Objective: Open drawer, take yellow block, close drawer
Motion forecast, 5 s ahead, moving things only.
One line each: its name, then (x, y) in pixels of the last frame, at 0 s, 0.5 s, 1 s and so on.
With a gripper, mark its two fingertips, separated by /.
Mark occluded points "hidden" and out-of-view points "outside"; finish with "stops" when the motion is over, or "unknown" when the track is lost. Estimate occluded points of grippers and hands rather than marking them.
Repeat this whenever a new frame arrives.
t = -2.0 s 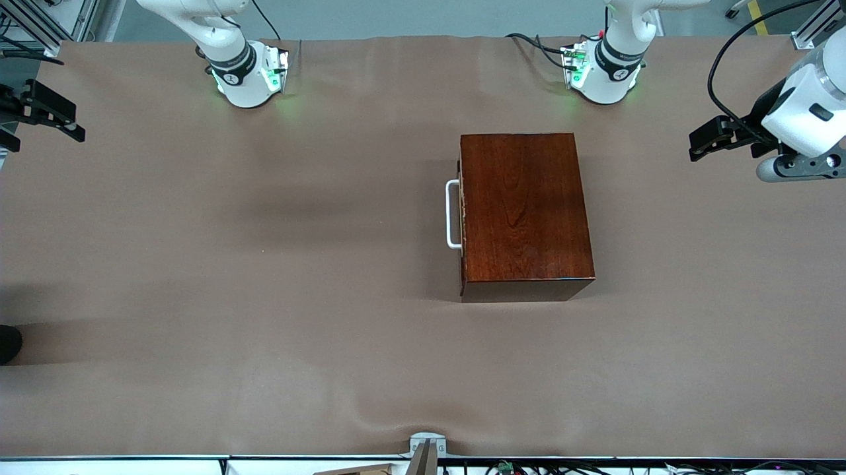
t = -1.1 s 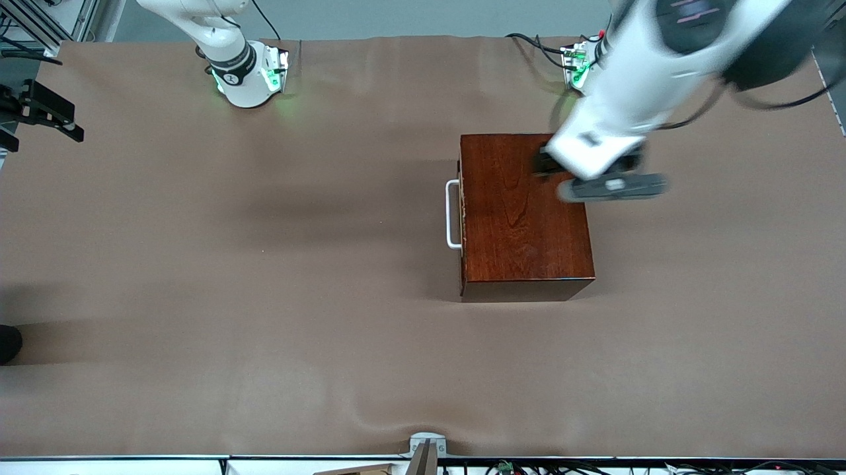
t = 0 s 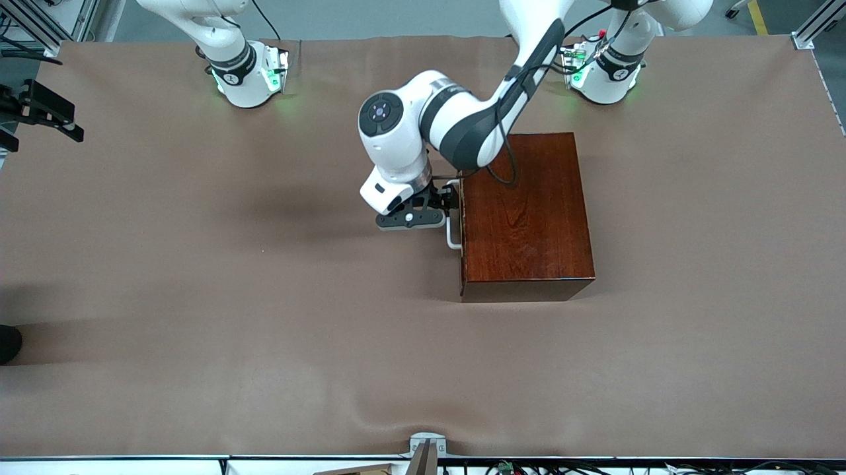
wooden drawer with white handle: (516, 215) (516, 215) (516, 215) (516, 215) (513, 215) (509, 215) (502, 215) (493, 215) (490, 215) (486, 215) (480, 215)
robot's left gripper: (406, 216)/(445, 213) (410, 219)/(447, 216) (419, 215)/(455, 210) (416, 215)/(451, 210) (414, 215)/(449, 209) (408, 217)/(443, 212) (398, 218)/(434, 213) (389, 217)/(425, 212) (388, 216)/(424, 211) (384, 214)/(420, 210) (377, 213)/(413, 210)

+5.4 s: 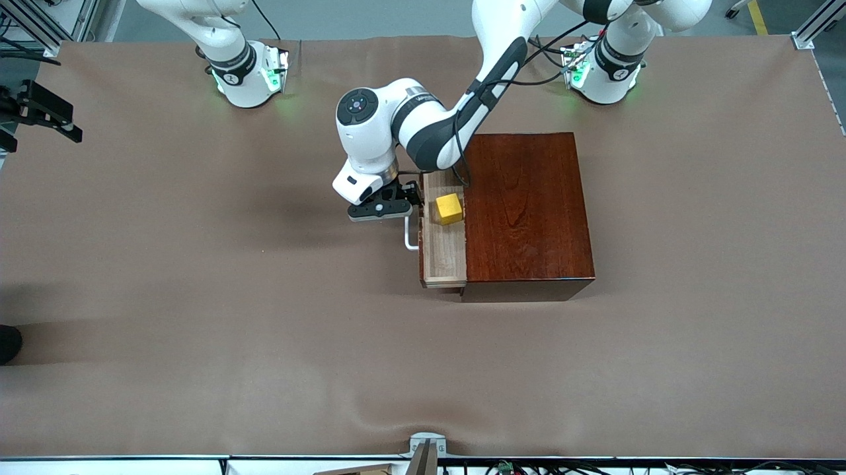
robot's left gripper: (371, 215)/(407, 211) (366, 213)/(403, 209) (360, 213)/(397, 208) (355, 211)/(393, 207) (378, 190)/(423, 182) (518, 197)/(572, 188) (641, 204)/(700, 201) (693, 202)/(754, 198) (709, 194)/(771, 189) (718, 178)/(780, 173) (729, 167)/(792, 164)
robot's right gripper: (18, 146)/(79, 137) (18, 146)/(79, 137) (18, 146)/(78, 137) (14, 146)/(75, 138) (4, 168)/(66, 161) (15, 202)/(75, 196) (29, 207)/(87, 205) (95, 183)/(142, 202) (187, 167)/(215, 205) (242, 160)/(263, 201) (307, 162)/(323, 204)

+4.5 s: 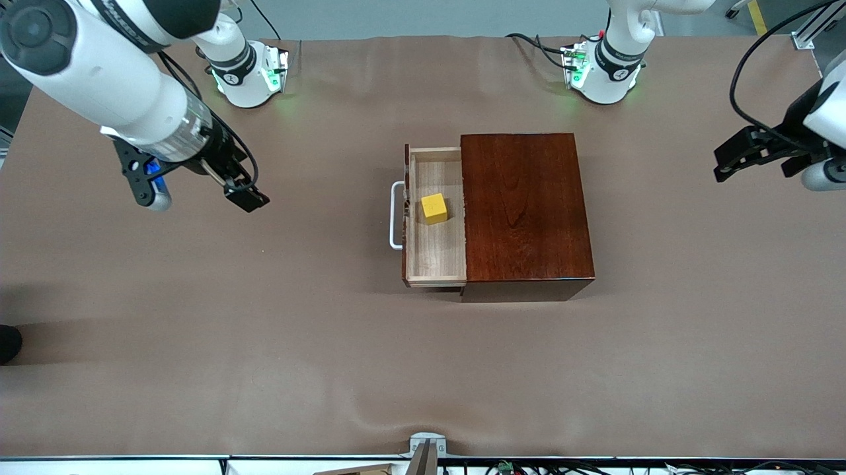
yellow block: (434, 208) (434, 208) (434, 208) (434, 208) (434, 208) (434, 208) (434, 209) (428, 212) (409, 215) (382, 217) (350, 218)
robot's left gripper: (719, 177)/(781, 173) (729, 167)/(792, 164) (719, 153)/(780, 152) (715, 137)/(774, 135) stops
robot's right gripper: (242, 160)/(263, 201) (309, 163)/(326, 204) (381, 179)/(389, 220) (415, 188)/(418, 227) (428, 189)/(433, 226) (435, 189)/(439, 225) (438, 195)/(442, 221) (440, 202)/(442, 223) (423, 200)/(425, 223) (395, 199)/(398, 223) (352, 194)/(362, 216)

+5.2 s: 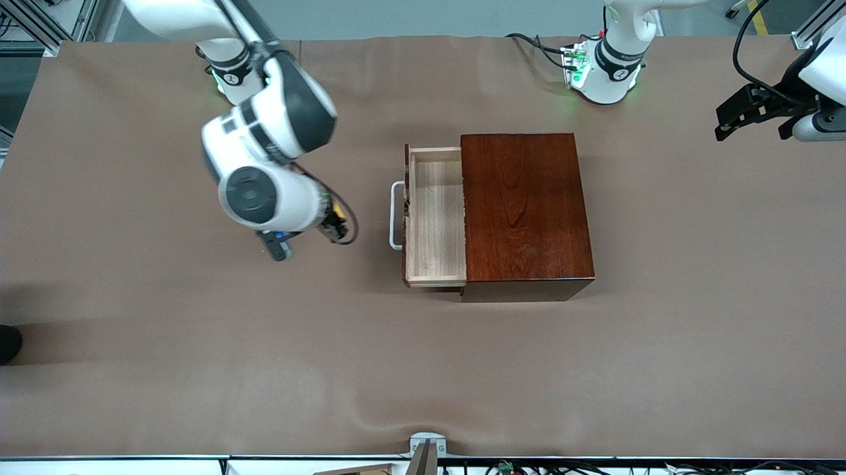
yellow block: (334, 218) (273, 228) (212, 237) (185, 251) (160, 258) stops
robot's left gripper: (720, 136)/(779, 134) (722, 135)/(782, 133) (721, 136)/(780, 134) (713, 135)/(772, 135) (611, 140)/(667, 137) (482, 167)/(530, 157) (395, 191)/(434, 172) (358, 213)/(388, 190) (361, 230)/(383, 204) (365, 233)/(383, 205) (374, 235)/(390, 206)
robot's right gripper: (327, 199)/(339, 220) (255, 209)/(272, 226) (202, 224)/(221, 237) (172, 239)/(191, 248) (146, 246)/(165, 252) (147, 250)/(165, 255) (149, 250)/(169, 256) (131, 243)/(164, 251) (101, 238)/(139, 246) (74, 225)/(120, 231) (48, 204)/(102, 209)

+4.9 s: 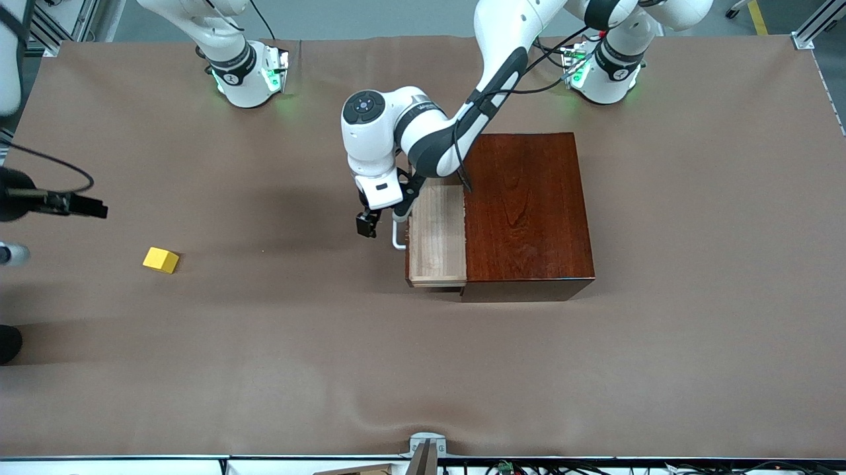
wooden drawer with white handle: (464, 215) (493, 215) (515, 215) stops
robot's left gripper: (371, 235)/(388, 206) (403, 239)/(416, 207) (435, 246)/(444, 212) (436, 246)/(444, 212) (441, 241)/(457, 204) (544, 237)/(572, 198) (658, 218)/(704, 189) (716, 195)/(773, 180) (727, 158)/(784, 154) (723, 144)/(781, 140) (723, 147)/(782, 143)
robot's right gripper: (51, 207)/(104, 212) (43, 171)/(104, 172) (58, 161)/(115, 162) (69, 151)/(120, 151) (58, 150)/(111, 150) (50, 149)/(107, 149) stops

